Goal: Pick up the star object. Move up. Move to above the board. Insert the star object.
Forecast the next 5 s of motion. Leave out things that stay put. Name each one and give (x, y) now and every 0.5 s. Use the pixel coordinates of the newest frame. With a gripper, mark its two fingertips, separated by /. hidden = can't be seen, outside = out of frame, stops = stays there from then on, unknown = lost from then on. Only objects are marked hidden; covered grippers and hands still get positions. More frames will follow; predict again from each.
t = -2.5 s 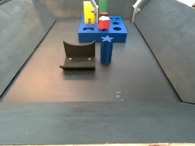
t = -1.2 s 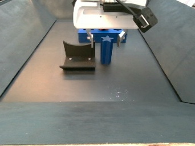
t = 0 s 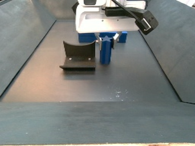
blue star peg: (106, 50) (105, 48) (104, 45) (104, 34) (104, 20) (104, 5) (104, 1) hidden hidden hidden hidden
gripper: (102, 49)/(111, 48) (101, 47)/(110, 47) (100, 44)/(110, 44) (101, 33)/(111, 33) (100, 16)/(112, 16) outside outside outside outside outside outside

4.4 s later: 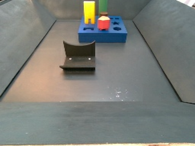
blue star peg: hidden hidden (113, 1) (114, 3) (115, 5) (115, 9) (116, 11) (116, 12) (118, 13) (117, 13) (117, 14)
gripper: outside outside outside outside (111, 1)/(119, 1) (112, 6)/(119, 6) (112, 8)/(120, 8) (113, 10)/(120, 9) stops

